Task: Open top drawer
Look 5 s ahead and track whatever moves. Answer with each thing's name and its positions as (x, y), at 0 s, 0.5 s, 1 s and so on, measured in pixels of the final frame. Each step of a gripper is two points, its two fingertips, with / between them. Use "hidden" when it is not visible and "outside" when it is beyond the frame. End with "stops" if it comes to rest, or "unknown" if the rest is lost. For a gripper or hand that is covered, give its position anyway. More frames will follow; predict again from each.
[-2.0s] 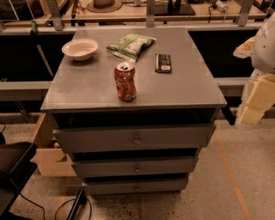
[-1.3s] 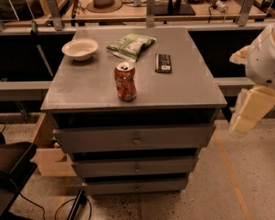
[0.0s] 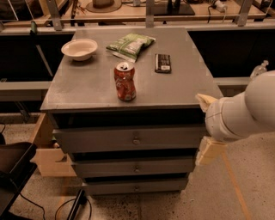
gray top drawer: (135, 130) (135, 130) (135, 130) (135, 130) (135, 130) (135, 130) (135, 131) (135, 134) (135, 135) (135, 136) (136, 140)
robot gripper: (197, 96)/(200, 164) (193, 104)/(195, 170) (187, 109)/(189, 172) (180, 113)/(183, 171) (172, 116)/(177, 170) (169, 121)/(172, 167) (167, 123)/(168, 157) (167, 128)/(168, 147) (168, 130)/(168, 144) (168, 132)/(168, 145) (169, 138)/(170, 151)

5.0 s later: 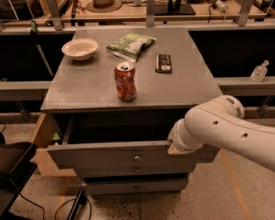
black chair: (12, 176) (11, 176) (8, 177) (6, 179) stops
robot gripper: (169, 138)/(170, 151) (172, 143)/(173, 155) (172, 143)/(173, 155) (172, 140)/(174, 158) (174, 127)/(177, 168) (175, 118)/(181, 168) (178, 117)/(183, 147) (186, 124)/(187, 132) (184, 127)/(185, 133) (181, 130)/(182, 136) (178, 135)/(179, 141)

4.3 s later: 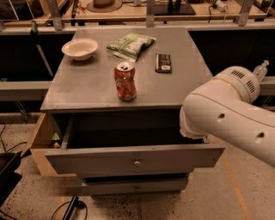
gray top drawer: (136, 142) (136, 143) (136, 144) (136, 145) (136, 147) (137, 151) (137, 152) (137, 152) (137, 154) (137, 157) (137, 162)
robot gripper: (182, 128)/(183, 134) (179, 133)/(180, 139) (176, 138)/(178, 144) (174, 142)/(176, 148) (178, 149)/(180, 155) (181, 154)/(183, 160) (179, 156)/(181, 161) (176, 155)/(178, 161) (173, 164)/(175, 169) (175, 168)/(177, 174) (176, 177)/(179, 184)

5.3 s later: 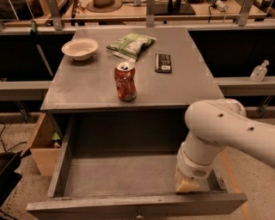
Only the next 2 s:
gray top drawer: (137, 166) (138, 170) (138, 172) (138, 175) (138, 178)
robot gripper: (177, 186)/(180, 192) (177, 193)/(180, 200) (177, 188)/(184, 207) (176, 177)/(188, 214) (175, 165)/(193, 218)

